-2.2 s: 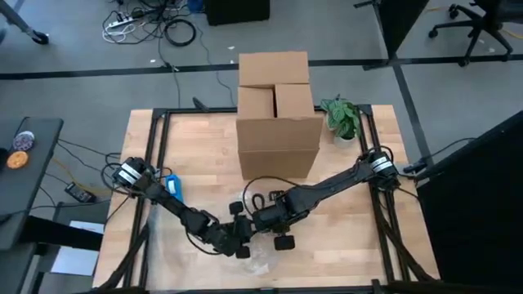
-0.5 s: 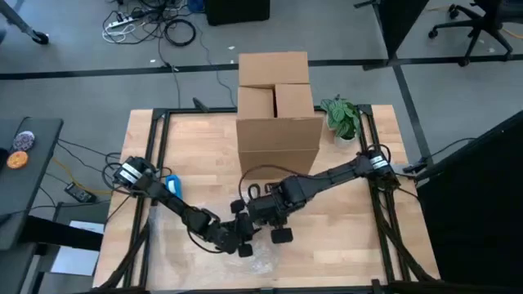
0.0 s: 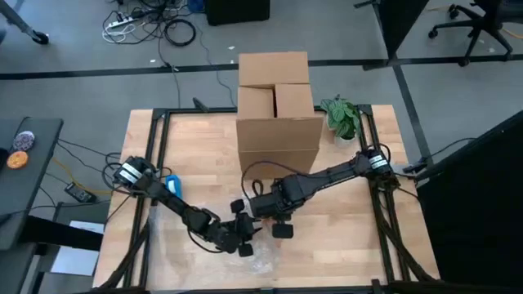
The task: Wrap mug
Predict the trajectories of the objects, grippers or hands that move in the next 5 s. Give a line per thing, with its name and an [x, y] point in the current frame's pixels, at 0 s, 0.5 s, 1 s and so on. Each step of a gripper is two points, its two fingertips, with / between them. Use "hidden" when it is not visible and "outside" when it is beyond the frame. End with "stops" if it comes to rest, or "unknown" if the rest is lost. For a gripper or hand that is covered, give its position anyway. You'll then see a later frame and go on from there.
right gripper: [253, 218]/[251, 210] [242, 228]/[241, 220] [246, 229]/[244, 221] [245, 230]/[244, 222] [245, 231]/[244, 223] [251, 230]/[250, 222] [253, 229]/[252, 222] [260, 229]/[259, 221] [259, 229]/[258, 221] [257, 234]/[256, 227] [270, 230]/[270, 223]

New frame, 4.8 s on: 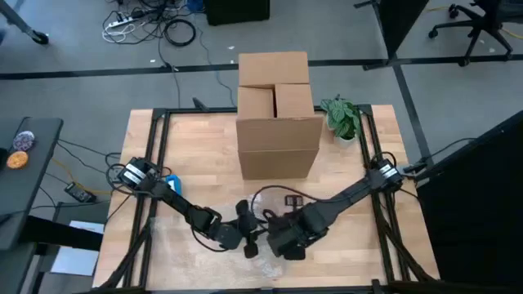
orange mug: [269, 226] [269, 225] [269, 225] [268, 224] [269, 225] [269, 221] [266, 207] [264, 200] stops
bubble wrap sheet: [222, 240] [222, 240] [223, 240] [224, 240] [225, 241] [227, 243] [230, 241] [233, 241] [236, 242] [239, 243] [240, 243]
left gripper: [268, 229]/[266, 221] [266, 229]/[266, 221] [266, 227]/[264, 220] [265, 226]/[263, 218] [260, 229]/[258, 221] [253, 235]/[251, 228] [249, 242]/[247, 234] [247, 244]/[245, 234] [254, 222]/[253, 213] [262, 200]/[261, 193] [265, 212]/[265, 206]
right gripper: [269, 232]/[268, 225] [270, 226]/[272, 220] [270, 225]/[272, 219] [270, 224]/[272, 218] [270, 225]/[272, 220] [271, 224]/[272, 218] [267, 211]/[270, 205] [262, 202]/[266, 197] [259, 206]/[265, 201] [257, 210]/[265, 205] [259, 215]/[266, 208]

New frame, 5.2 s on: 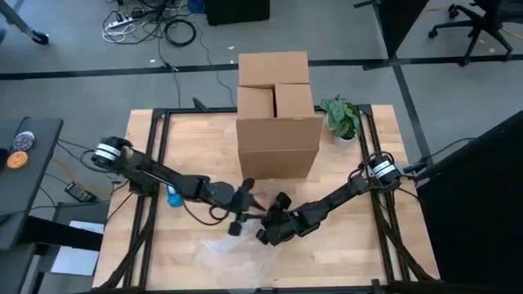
bubble wrap sheet: [240, 243] [243, 243] [244, 243] [244, 245] [244, 245] [241, 246] [243, 246] [247, 245] [253, 244] stops
left gripper: [266, 217]/[266, 211] [250, 189]/[252, 183] [259, 194]/[261, 189] [262, 198]/[264, 189] [264, 195]/[265, 190] [260, 196]/[262, 192] [259, 198]/[262, 193] [255, 197]/[258, 191] [249, 193]/[253, 185] [248, 189]/[252, 184] [253, 198]/[258, 196]
right gripper: [260, 216]/[267, 209] [258, 216]/[266, 209] [258, 216]/[266, 209] [258, 218]/[266, 211] [254, 217]/[265, 210] [248, 212]/[263, 206] [251, 217]/[266, 207] [253, 219]/[268, 207] [258, 218]/[269, 207] stops

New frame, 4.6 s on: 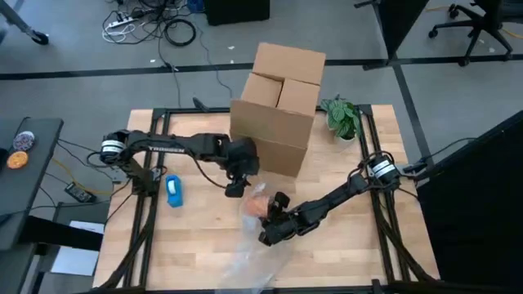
bubble wrap sheet: [256, 243] [257, 243] [257, 244] [258, 243] [265, 242] [267, 241] [269, 241] [271, 239] stops
left gripper: [248, 189]/[252, 184] [255, 201]/[260, 198] [261, 200]/[266, 196] [256, 205]/[263, 201] [253, 203]/[260, 198] [252, 203]/[259, 198] [252, 203]/[259, 198] [256, 199]/[263, 196] stops
right gripper: [259, 217]/[269, 207] [259, 218]/[269, 208] [258, 219]/[269, 208] [256, 216]/[267, 206] [257, 218]/[267, 208] [257, 221]/[267, 210] [256, 224]/[266, 212] [262, 222]/[269, 212] [270, 229]/[275, 220] [267, 221]/[274, 213] [283, 222]/[285, 214]

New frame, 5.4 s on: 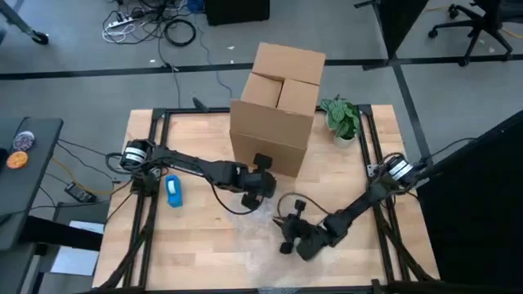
orange mug: hidden hidden hidden hidden hidden [244, 183] [239, 184] [235, 187] hidden hidden hidden
bubble wrap sheet: [275, 238] [275, 238] [276, 238] [275, 235] [272, 231] [267, 229] [263, 228] [258, 231] [256, 235] [253, 240] [251, 244]
left gripper: [257, 198]/[265, 194] [256, 201]/[263, 198] [254, 202]/[261, 199] [254, 197]/[256, 192] [253, 187]/[251, 180] [250, 179]/[246, 170] [247, 178]/[242, 170] [243, 184]/[239, 176] [242, 198]/[237, 191] [241, 212]/[235, 206] [238, 219]/[232, 214]
right gripper: [272, 220]/[275, 216] [261, 201]/[265, 196] [263, 205]/[267, 201] [272, 211]/[275, 208] [283, 219]/[285, 216] [283, 227]/[286, 224] [273, 233]/[277, 231] [279, 228]/[281, 226] [278, 227]/[280, 225] [274, 229]/[276, 226] [257, 236]/[258, 230]

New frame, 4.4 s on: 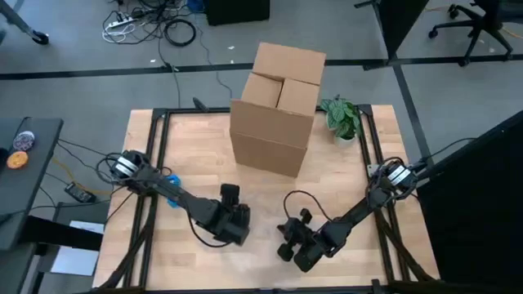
orange mug: hidden hidden hidden hidden [224, 220] [219, 219] [217, 211] [221, 195] [237, 187] [256, 188] [269, 185]
bubble wrap sheet: [253, 239] [251, 243] [249, 247] [249, 246] [248, 243] [245, 239] [244, 232] [244, 221] [247, 218] [253, 221] [258, 222]
left gripper: [242, 211]/[236, 205] [238, 218]/[233, 212] [234, 224]/[228, 218] [232, 222]/[226, 217] [229, 223]/[222, 217] [224, 223]/[217, 215] [217, 221]/[210, 211] [212, 229]/[208, 219] [210, 242]/[207, 234] [209, 253]/[205, 246] [217, 260]/[213, 254]
right gripper: [277, 227]/[279, 225] [260, 235]/[262, 229] [246, 241]/[247, 231] [232, 232]/[234, 221] [228, 228]/[234, 214] [227, 223]/[230, 209] [225, 215]/[226, 203] [228, 201]/[232, 190] [243, 196]/[249, 184] [263, 199]/[270, 187] [276, 198]/[285, 185]

